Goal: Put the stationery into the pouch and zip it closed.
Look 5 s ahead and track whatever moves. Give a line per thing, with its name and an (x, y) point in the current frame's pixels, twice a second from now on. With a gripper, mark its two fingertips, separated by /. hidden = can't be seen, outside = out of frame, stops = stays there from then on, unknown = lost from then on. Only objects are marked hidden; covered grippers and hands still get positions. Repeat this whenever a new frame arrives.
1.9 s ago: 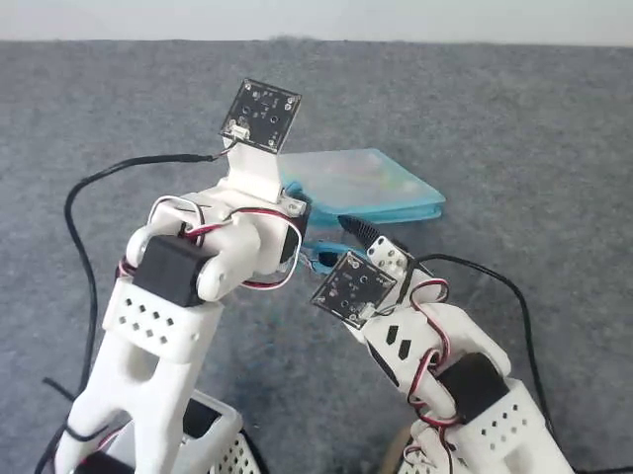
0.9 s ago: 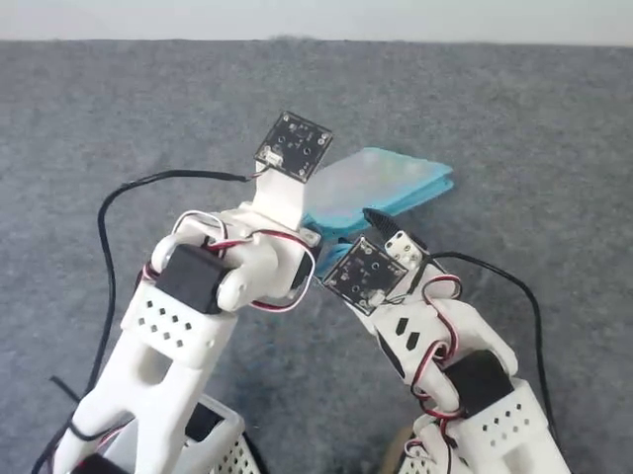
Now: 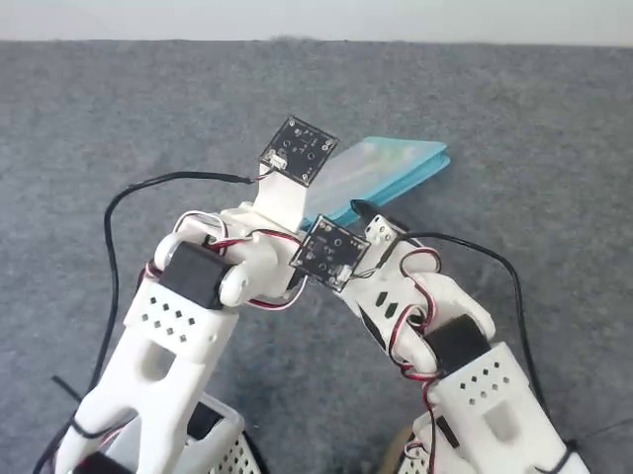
left gripper: (285, 239)/(292, 242) (285, 239)/(292, 242) (290, 214)/(297, 217) (302, 185)/(309, 188) (331, 158)/(338, 161) (323, 170)/(330, 175) (320, 169)/(326, 175) (318, 165)/(323, 170) (318, 165)/(323, 170) (293, 155)/(299, 159) (269, 145)/(275, 148)
right gripper: (322, 242)/(351, 201) (326, 244)/(354, 203) (349, 242)/(382, 203) (370, 246)/(407, 207) (409, 259)/(449, 226) (419, 245)/(467, 217) (360, 235)/(392, 209) (360, 231)/(398, 201) (347, 219)/(378, 196) (356, 222)/(380, 204) (364, 225)/(382, 213)

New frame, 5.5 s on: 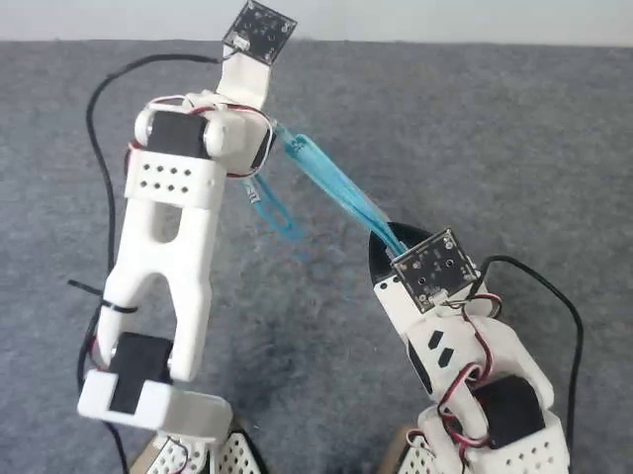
clear zip pouch with blue trim: (348, 199) (311, 226) (303, 275) (303, 285) stops
left gripper: (244, 135)/(251, 137) (201, 110)/(251, 104) (178, 110)/(235, 102) (175, 153)/(239, 144) (186, 237)/(248, 231) (177, 260)/(235, 252) (140, 281)/(192, 270) (140, 292)/(196, 292) stops
right gripper: (373, 227)/(384, 221) (379, 209)/(412, 195) (409, 203)/(448, 193) (437, 230)/(473, 221) (442, 279)/(472, 272) (447, 290)/(469, 284) (463, 296)/(476, 294) (465, 318)/(473, 317) stops

